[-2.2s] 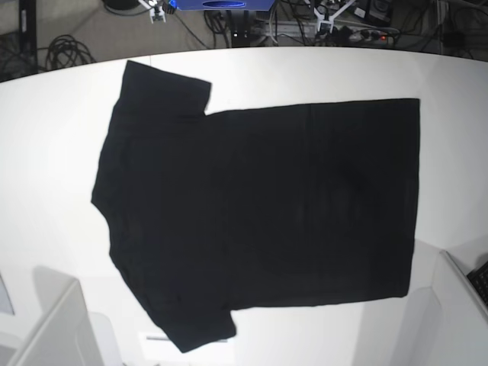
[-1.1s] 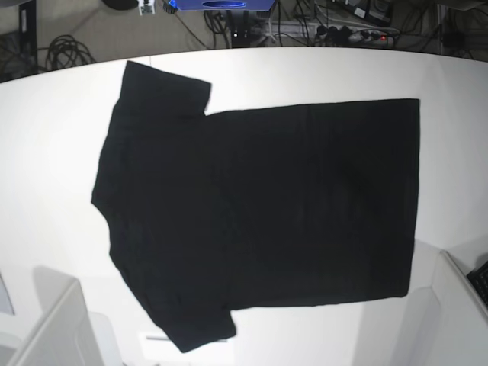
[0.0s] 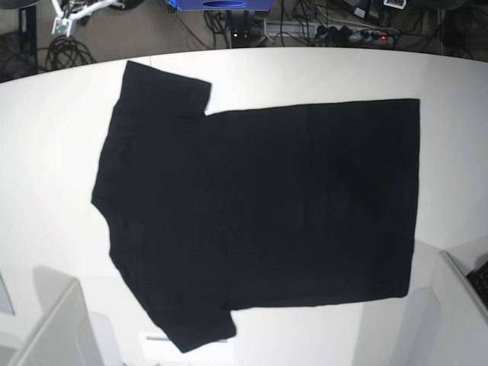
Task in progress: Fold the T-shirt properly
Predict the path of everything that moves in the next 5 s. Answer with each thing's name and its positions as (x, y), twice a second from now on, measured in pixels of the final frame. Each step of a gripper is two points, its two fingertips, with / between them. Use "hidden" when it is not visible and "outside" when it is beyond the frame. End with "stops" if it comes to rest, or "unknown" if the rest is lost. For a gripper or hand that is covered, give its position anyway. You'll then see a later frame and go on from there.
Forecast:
black T-shirt: (253, 204) (253, 204) (253, 204) (253, 204) (253, 204) (253, 204) (253, 204) (251, 202) (242, 188) (245, 180) (247, 185)
robot's left gripper: (385, 25)/(385, 25) (416, 58)/(416, 58) (448, 76)/(416, 82) (451, 80)/(429, 87) (455, 93)/(435, 101) (435, 96)/(416, 106) (418, 114)/(400, 125) (404, 119)/(403, 119) (398, 96)/(397, 96) (399, 93)/(398, 94) (406, 120)/(405, 120)
robot's right gripper: (81, 28)/(81, 28) (93, 80)/(93, 80) (124, 113)/(107, 104) (124, 104)/(108, 94) (140, 96)/(133, 92) (139, 96)/(138, 96) (139, 96)/(139, 96) (123, 93)/(123, 92) (113, 77)/(112, 77) (111, 87)/(110, 87) (115, 128)/(114, 128)

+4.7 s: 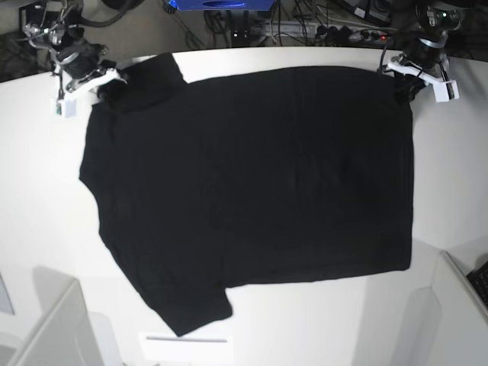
black T-shirt: (246, 181) (249, 188) (249, 196) (251, 206) (251, 212) stops
robot's left gripper: (399, 105)/(398, 105) (400, 119)/(399, 119) (404, 132)/(403, 133) (409, 145)/(409, 146) (415, 158)/(415, 159) (415, 160)/(414, 161) (416, 169)/(415, 169) (428, 180)/(413, 196) (442, 127)/(432, 144) (423, 133)/(414, 149) (423, 140)/(413, 157)
robot's right gripper: (111, 104)/(110, 104) (115, 149)/(114, 149) (117, 172)/(117, 172) (127, 196)/(127, 196) (129, 212)/(128, 212) (145, 217)/(145, 217) (144, 220)/(143, 219) (128, 220)/(117, 214) (92, 171)/(81, 156) (101, 159)/(92, 143) (100, 176)/(92, 159)

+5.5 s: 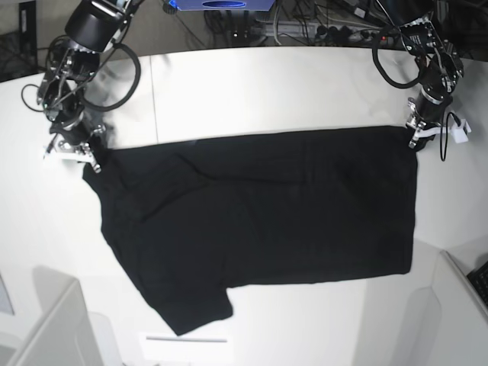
black T-shirt: (252, 212) (247, 199) (244, 184) (245, 167) (246, 147) (246, 144) stops
robot's left gripper: (414, 146)/(413, 147) (408, 141)/(407, 141) (407, 115)/(407, 116) (412, 101)/(411, 102) (423, 89)/(422, 90) (422, 86)/(421, 86) (467, 84)/(447, 102) (452, 131)/(448, 134) (451, 134)/(451, 134) (452, 131)/(452, 131) (452, 126)/(452, 126)
robot's right gripper: (96, 164)/(95, 163) (91, 152)/(91, 151) (91, 128)/(90, 127) (85, 108)/(85, 107) (82, 90)/(81, 89) (81, 87)/(80, 86) (74, 93)/(64, 79) (89, 175)/(76, 164) (105, 241)/(92, 230) (130, 262)/(108, 251) (140, 252)/(119, 246)

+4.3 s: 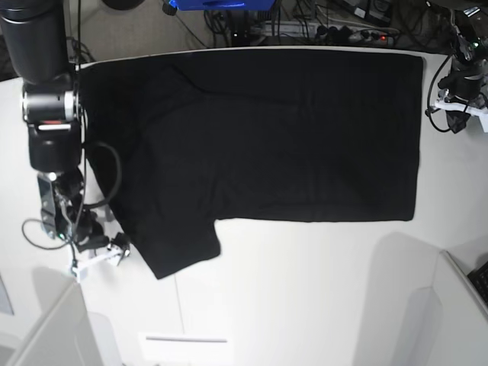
black T-shirt: (246, 143) (246, 143) (246, 143) (246, 143) (246, 143) (246, 143) (246, 142) (246, 142) (246, 139) (247, 137) (247, 132)
robot's left gripper: (453, 132)/(453, 132) (452, 126)/(452, 126) (452, 128)/(452, 128) (471, 144)/(447, 161) (455, 190)/(432, 207) (424, 215)/(399, 228) (412, 220)/(405, 223) (401, 215)/(400, 216) (412, 218)/(411, 219) (420, 207)/(419, 207) (426, 190)/(425, 190)
robot's right gripper: (121, 259)/(100, 246) (138, 254)/(115, 246) (140, 251)/(129, 248) (136, 248)/(136, 248) (138, 248)/(137, 248) (137, 248)/(137, 248) (137, 248)/(137, 248) (130, 245)/(130, 245) (130, 242)/(130, 242) (125, 234)/(125, 234) (112, 222)/(112, 222)

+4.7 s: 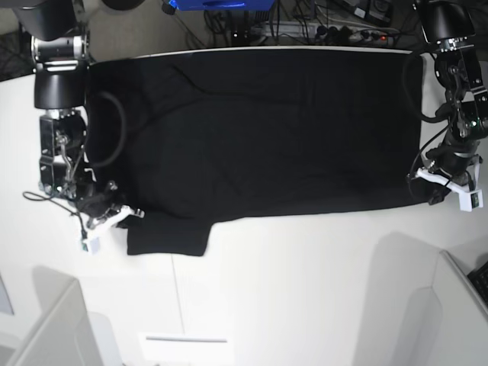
black T-shirt: (247, 136) (247, 129) (248, 121) (248, 114) (248, 109) (248, 105) (248, 103) (248, 103) (246, 119) (244, 139) (242, 151)
robot's left gripper: (428, 203)/(427, 204) (421, 186)/(420, 186) (411, 172)/(410, 172) (422, 160)/(421, 160) (436, 145)/(435, 145) (431, 129)/(430, 129) (436, 121)/(424, 121) (420, 125)/(420, 125) (398, 105)/(398, 105) (396, 149)/(396, 149) (431, 167)/(430, 167)
robot's right gripper: (127, 231)/(127, 231) (104, 220)/(104, 219) (80, 194)/(80, 194) (78, 170)/(78, 170) (77, 156)/(77, 156) (85, 131)/(85, 131) (85, 119)/(82, 118) (96, 129)/(96, 129) (108, 124)/(108, 124) (109, 167)/(109, 167) (98, 188)/(97, 188)

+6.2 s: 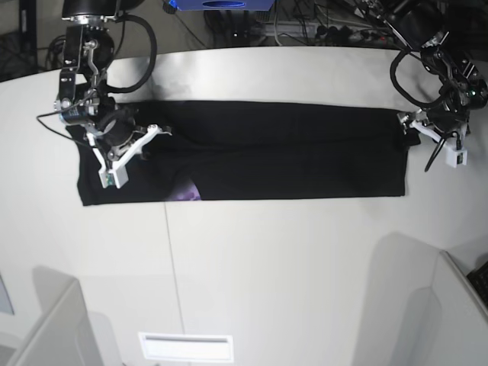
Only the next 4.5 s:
black T-shirt: (242, 151) (242, 151) (254, 149) (266, 147) (251, 147) (234, 148) (229, 148) stops
robot's left gripper: (430, 145)/(397, 149) (398, 154)/(395, 154) (413, 151)/(411, 152) (432, 155)/(429, 155) (369, 165)/(366, 164) (297, 159)/(294, 158) (278, 163)/(275, 162) (277, 162)/(274, 161) (234, 161)/(209, 146) (396, 152)/(396, 152)
robot's right gripper: (151, 161)/(151, 161) (150, 162)/(150, 161) (152, 154)/(151, 154) (164, 160)/(164, 160) (138, 168)/(137, 168) (124, 168)/(123, 168) (124, 168)/(123, 168) (124, 168)/(123, 168) (124, 170)/(123, 170) (111, 181)/(94, 171)

